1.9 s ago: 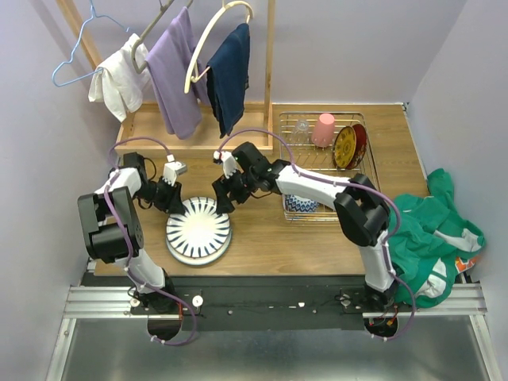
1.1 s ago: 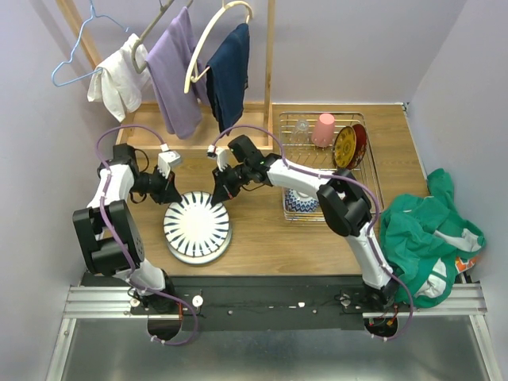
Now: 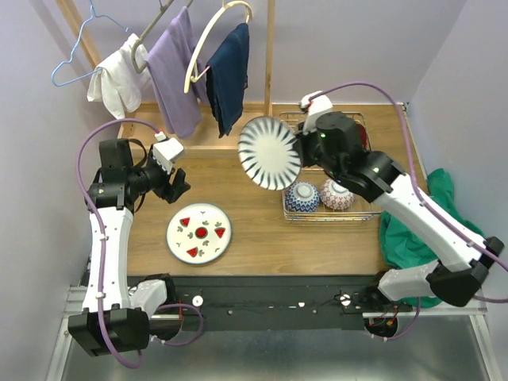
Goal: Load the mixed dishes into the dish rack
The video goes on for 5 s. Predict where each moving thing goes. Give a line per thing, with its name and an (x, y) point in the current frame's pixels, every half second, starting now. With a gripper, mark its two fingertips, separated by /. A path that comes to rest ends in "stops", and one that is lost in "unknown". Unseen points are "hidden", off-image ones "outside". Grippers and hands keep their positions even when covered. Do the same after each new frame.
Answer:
white plate with blue stripes: (270, 153) (314, 130) hidden hidden (315, 138) stops
robot's left gripper: (175, 169)/(190, 184) (177, 168)/(192, 181) (181, 166)/(195, 177) (179, 163)/(194, 174) (181, 170)/(195, 180) (181, 176)/(196, 187) (181, 192)/(195, 204) (177, 206)/(190, 219) (183, 219)/(183, 219) (182, 205)/(182, 205) (186, 198)/(186, 198)
robot's right gripper: (296, 144)/(296, 144) (342, 126)/(342, 126) (335, 126)/(335, 126) (331, 120)/(331, 120) (331, 128)/(331, 128) (324, 136)/(324, 136) (315, 132)/(331, 132) (292, 138)/(316, 132) (276, 154)/(300, 142) (244, 191)/(252, 175) (216, 215)/(218, 201)

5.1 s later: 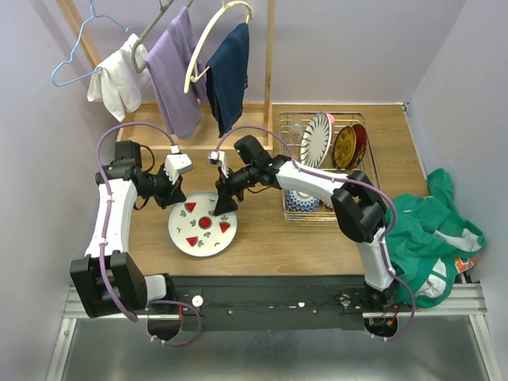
white plate with watermelon pattern: (202, 224) (219, 201) (264, 143) (293, 132) (291, 129) (289, 137) (289, 137) (287, 141) stops
robot's left gripper: (186, 198)/(186, 198) (177, 170)/(188, 181) (175, 135)/(190, 147) (177, 140)/(192, 151) (178, 147)/(193, 159) (179, 152)/(193, 163) (179, 152)/(193, 163) (179, 151)/(194, 161) stops
robot's right gripper: (214, 214)/(216, 202) (224, 201)/(225, 200) (286, 132)/(288, 132) (309, 128)/(311, 127) (303, 124)/(305, 124) (297, 133)/(299, 133) (295, 133)/(297, 133) (290, 140)/(292, 140) (288, 142)/(290, 142) (268, 136)/(286, 135) (255, 131)/(281, 129)

